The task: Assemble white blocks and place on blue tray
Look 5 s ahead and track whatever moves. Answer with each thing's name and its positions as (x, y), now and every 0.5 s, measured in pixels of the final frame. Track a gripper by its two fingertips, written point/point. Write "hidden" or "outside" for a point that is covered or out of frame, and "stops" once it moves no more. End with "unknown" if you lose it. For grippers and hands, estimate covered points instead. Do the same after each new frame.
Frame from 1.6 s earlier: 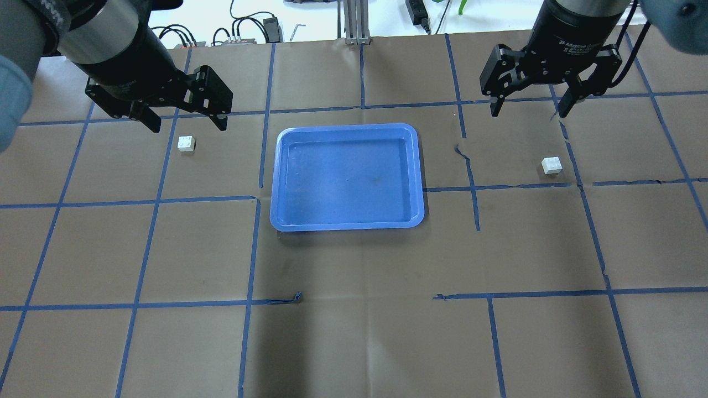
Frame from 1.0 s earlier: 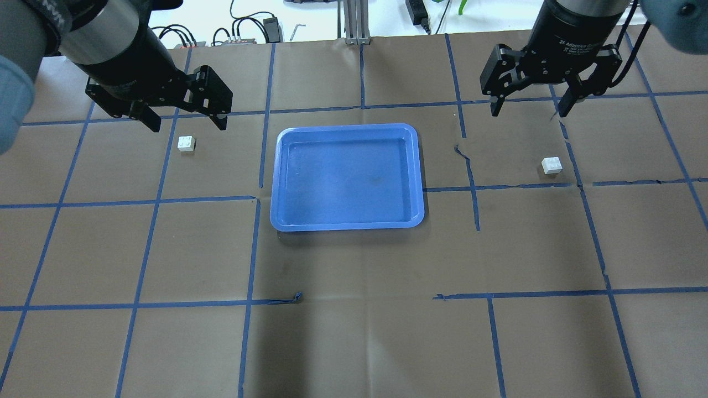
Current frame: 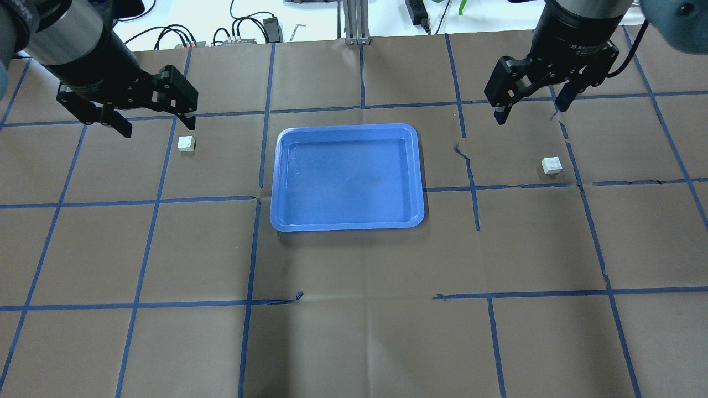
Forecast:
small white block: (187, 144) (187, 144) (187, 144) (187, 144) (187, 144) (186, 144) (188, 137) (228, 133) (316, 144) (347, 182) (350, 189)
small white block: (552, 166) (552, 166) (552, 166) (552, 166) (552, 166) (552, 166) (552, 166) (552, 165) (552, 163) (555, 146) (527, 138)
robot's left gripper: (136, 135)/(193, 127) (109, 146)/(158, 138) (135, 139)/(174, 136) (159, 150)/(195, 147) (169, 150)/(200, 148) (173, 149)/(198, 148) (179, 144)/(191, 144) (224, 128)/(236, 132) (311, 139)/(318, 150) (347, 173)/(347, 186) (351, 182)/(349, 195)
robot's right gripper: (500, 120)/(557, 109) (534, 120)/(565, 88) (588, 115)/(581, 73) (610, 113)/(592, 75) (589, 140)/(575, 106) (561, 171)/(550, 138) (557, 181)/(546, 149) (558, 177)/(551, 156) (558, 169)/(554, 157) (560, 153)/(556, 140) (532, 145)/(528, 132)

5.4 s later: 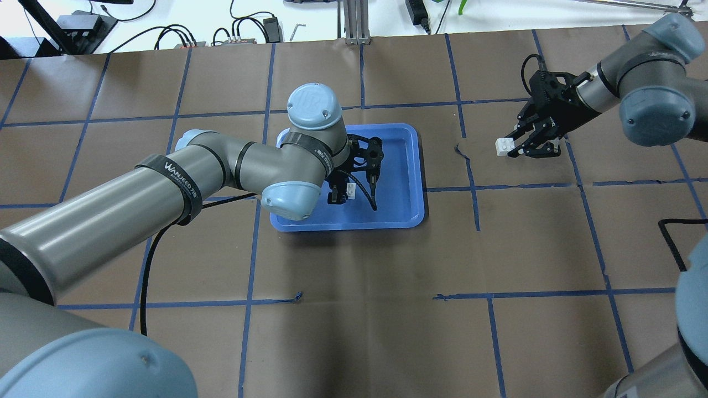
small white block: (504, 146) (490, 148) (453, 155) (416, 161) (378, 168) (369, 176) (366, 184) (363, 192) stops
robot's left gripper: (348, 182)/(347, 195) (347, 182)/(346, 197) (343, 165)/(342, 198) (296, 135)/(297, 173) (263, 124)/(270, 168) (233, 131)/(259, 169) (214, 128)/(261, 148) (202, 130)/(259, 127) (189, 127)/(247, 117) (185, 122)/(242, 112) (184, 120)/(241, 110)
robot's right gripper: (510, 154)/(508, 141) (495, 157)/(493, 144) (482, 159)/(480, 145) (436, 162)/(437, 149) (381, 175)/(382, 161) (369, 186)/(370, 172) (369, 196)/(369, 182) (367, 200)/(367, 187) stops

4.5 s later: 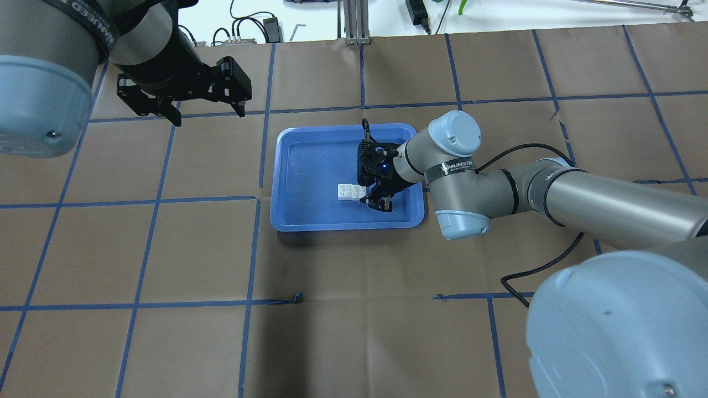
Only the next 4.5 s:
robot's right gripper: (364, 200)/(364, 187) (364, 200)/(364, 186) (363, 199)/(364, 186) (363, 200)/(364, 184) (362, 195)/(363, 175) (375, 169)/(378, 134) (416, 146)/(426, 116) (466, 130)/(493, 107) (491, 123)/(544, 116) (501, 123)/(563, 129)

